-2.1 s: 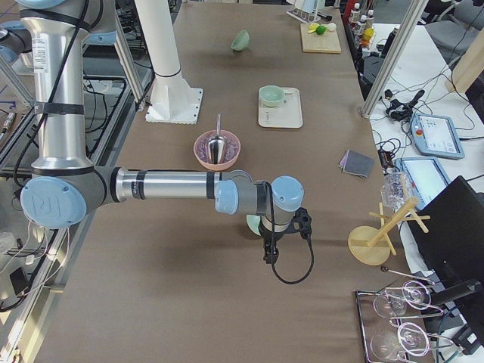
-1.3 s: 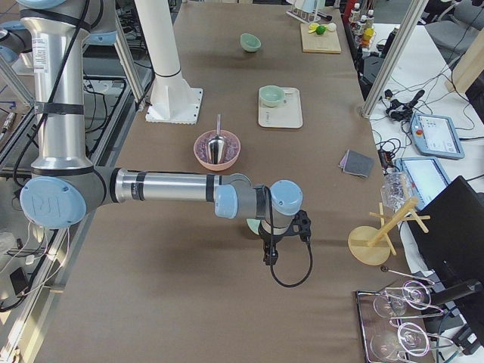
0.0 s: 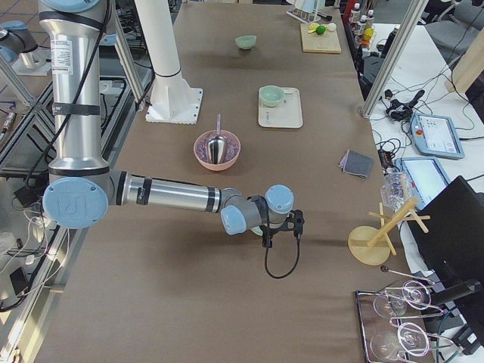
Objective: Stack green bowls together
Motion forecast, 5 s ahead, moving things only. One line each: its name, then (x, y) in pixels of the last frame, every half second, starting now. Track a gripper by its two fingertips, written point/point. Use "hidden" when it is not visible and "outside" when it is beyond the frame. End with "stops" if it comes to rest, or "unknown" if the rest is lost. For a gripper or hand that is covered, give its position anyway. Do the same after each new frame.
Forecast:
green bowl: (262, 222) (273, 207) (275, 170) (275, 130) (276, 90) (274, 88) (272, 94) hidden hidden (272, 94) (272, 94)
left gripper: (267, 247)/(267, 243) (276, 227)/(276, 223) (274, 186)/(274, 183) (270, 142)/(272, 139) (267, 98)/(269, 96) (263, 92)/(267, 91) (261, 97)/(266, 97) (269, 120)/(274, 121) (269, 134)/(273, 134) (269, 148)/(273, 148) (270, 164)/(273, 163)
right gripper: outside outside outside outside outside outside outside (253, 22)/(253, 19) (251, 29)/(251, 27) (249, 37)/(249, 34) (250, 44)/(251, 41)

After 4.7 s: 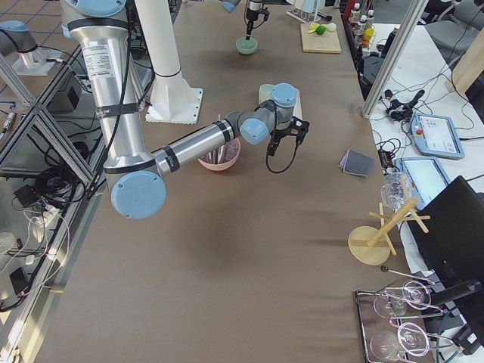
green bowl: (247, 45) (253, 52) (260, 62) (268, 74) (275, 86) stops
left gripper: (269, 155)/(272, 154) (271, 172)/(273, 171) (272, 191)/(274, 189) (273, 211)/(275, 208) (274, 229)/(275, 225) (273, 230)/(274, 226) (270, 240)/(271, 235) (266, 252)/(267, 248) (255, 268)/(256, 263) (245, 282)/(246, 277) (247, 280)/(248, 275)
right gripper: (248, 40)/(248, 38) (252, 47)/(253, 44) (259, 55)/(259, 53) (266, 66)/(265, 63) (272, 75)/(271, 72) (273, 72)/(270, 68) (267, 51)/(265, 46) (259, 23)/(257, 18) outside outside outside

